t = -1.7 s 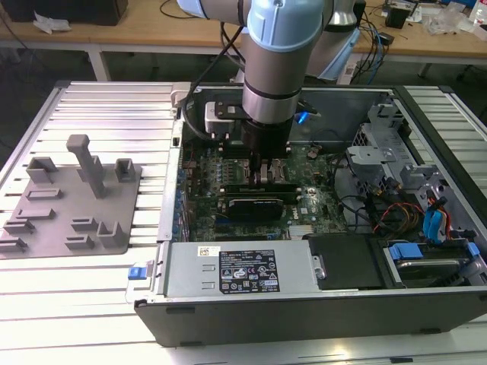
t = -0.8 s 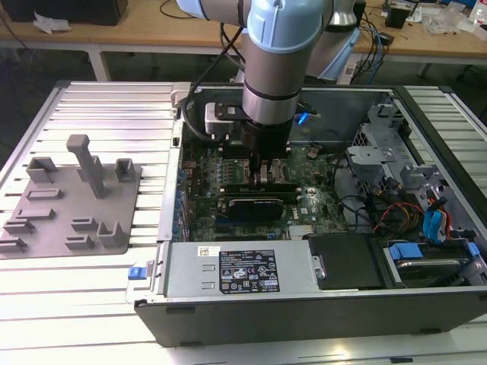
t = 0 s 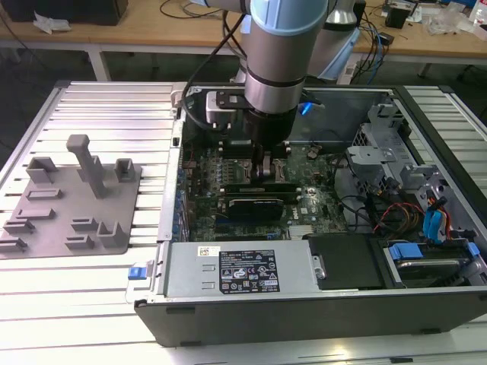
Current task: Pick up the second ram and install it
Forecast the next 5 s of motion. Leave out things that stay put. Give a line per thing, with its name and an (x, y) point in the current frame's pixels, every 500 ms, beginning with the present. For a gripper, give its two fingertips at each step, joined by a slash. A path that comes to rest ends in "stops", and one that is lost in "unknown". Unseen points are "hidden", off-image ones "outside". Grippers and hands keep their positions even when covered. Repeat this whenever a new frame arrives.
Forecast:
gripper: (250, 194)/(250, 197) (259, 194)/(259, 197) (260, 194)/(261, 197) (260, 195)/(260, 195) (260, 194)/(260, 194) (259, 194)/(259, 194) (259, 194)/(259, 194) (258, 194)/(258, 194) (266, 194)/(266, 194) (278, 194)/(278, 194) (286, 195)/(286, 195)

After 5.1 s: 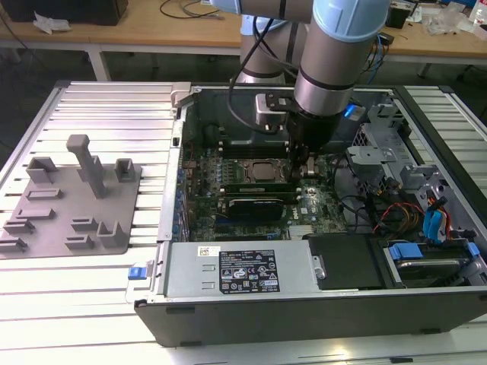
gripper: (286, 196)/(286, 196) (286, 197)/(286, 197) (286, 199)/(286, 199) (285, 200)/(285, 200) (287, 195)/(287, 195) (281, 195)/(281, 195) (255, 196)/(255, 196) (238, 197)/(238, 197) (233, 198)/(233, 198) stops

